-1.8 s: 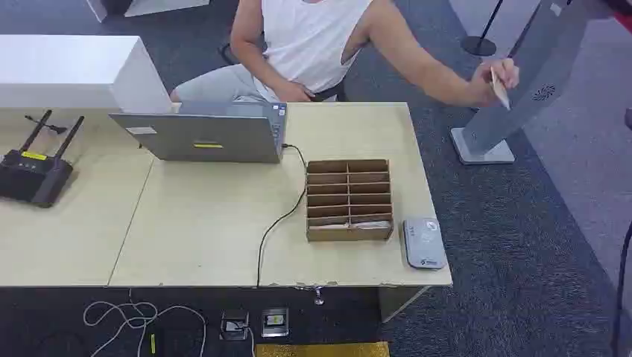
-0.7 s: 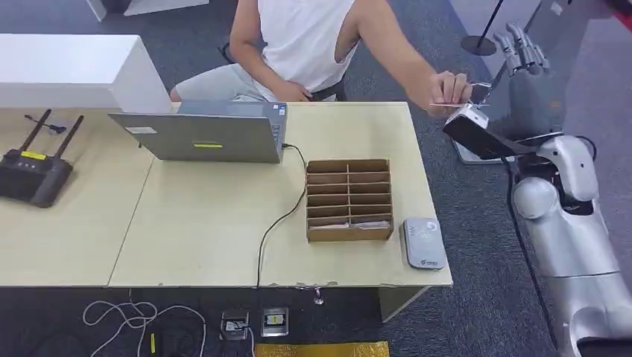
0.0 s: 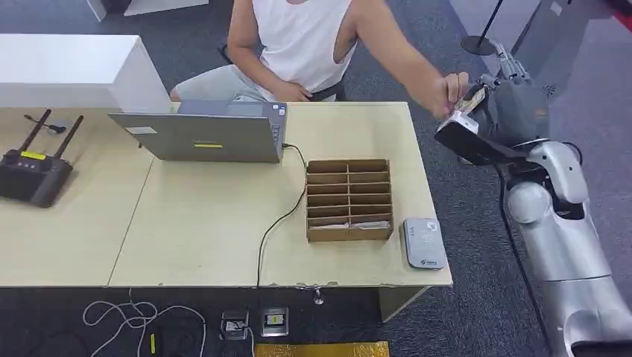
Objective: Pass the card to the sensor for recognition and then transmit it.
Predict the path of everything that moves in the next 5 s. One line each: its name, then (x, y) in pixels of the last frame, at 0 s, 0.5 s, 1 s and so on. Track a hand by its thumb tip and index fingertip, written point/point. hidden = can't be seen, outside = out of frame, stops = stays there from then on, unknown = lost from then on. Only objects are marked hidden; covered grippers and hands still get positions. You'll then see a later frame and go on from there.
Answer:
printed ID card: (471, 103) (457, 137) (442, 171) (437, 192) (434, 209) (432, 227) (434, 227) (437, 211) (439, 169) (431, 122) (424, 75)
robot hand: (471, 90)/(482, 81) (456, 127)/(465, 118) (441, 165)/(449, 155) (435, 187)/(443, 177) (432, 204)/(440, 194) (430, 222)/(436, 211) (432, 223)/(439, 212) (435, 208)/(442, 197) (437, 166)/(444, 155) (430, 120)/(438, 108) (424, 73)/(432, 62)
human hand on the left: (311, 95)/(307, 103) (306, 88)/(306, 97) (300, 80)/(304, 92) (283, 84)/(285, 94) (263, 90)/(260, 99) (243, 96)/(236, 104) (228, 103)/(221, 113) (231, 103)/(224, 113) (239, 102)/(232, 111) outside outside
human hand on the right: (448, 108)/(454, 99) (397, 108)/(404, 112) (346, 107)/(353, 125) (335, 108)/(343, 128) (334, 111)/(344, 128) (333, 113)/(345, 129) (332, 112)/(344, 127) (329, 107)/(343, 120) (338, 95)/(353, 105) (365, 79)/(380, 80) (392, 62)/(407, 56)

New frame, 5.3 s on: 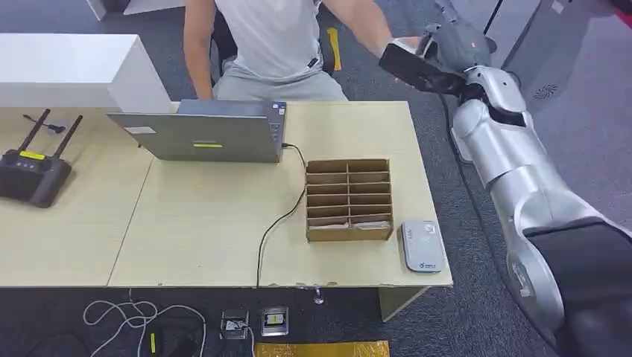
printed ID card: (420, 47) (401, 72) (383, 107) (383, 122) (386, 124) (390, 125) stops
robot hand: (420, 45)/(429, 34) (414, 56)/(431, 25) (396, 100)/(423, 63) (390, 159)/(413, 107) (389, 195)/(406, 133) (383, 221)/(398, 159) (378, 242)/(390, 181) (371, 247)/(382, 186) (364, 251)/(374, 191) (364, 251)/(372, 194) (368, 247)/(372, 196)
human hand on the right: (409, 52)/(423, 41) (392, 69)/(404, 64) (384, 98)/(392, 99) (386, 113)/(395, 117) (387, 116)/(398, 120) (388, 117)/(399, 122) stops

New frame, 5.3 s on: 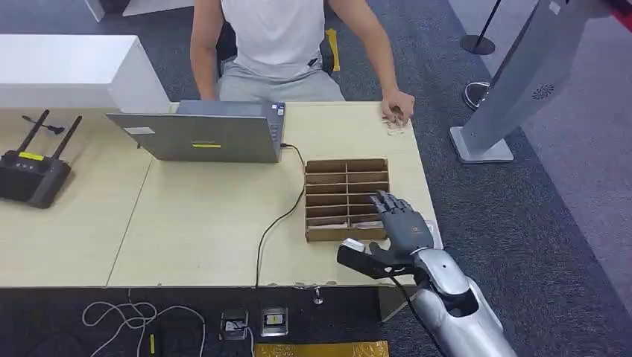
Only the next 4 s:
pale key card: (370, 227) (369, 230) (374, 224) (389, 183) (409, 120) (422, 82) hidden hidden hidden
robot hand: (370, 246)/(372, 197) (373, 236)/(376, 211) (377, 226)/(382, 207) (392, 183)/(399, 165) (416, 118)/(423, 99) (422, 77)/(429, 54) (401, 73)/(409, 42) (380, 69)/(388, 29) (367, 66)/(376, 22)
human hand on the right: (390, 118)/(402, 123) (391, 118)/(404, 123) (390, 118)/(403, 121) (387, 108)/(403, 113) (383, 92)/(404, 100) (379, 82)/(401, 90) (377, 78)/(395, 84) (375, 75)/(388, 79) (373, 73)/(384, 76)

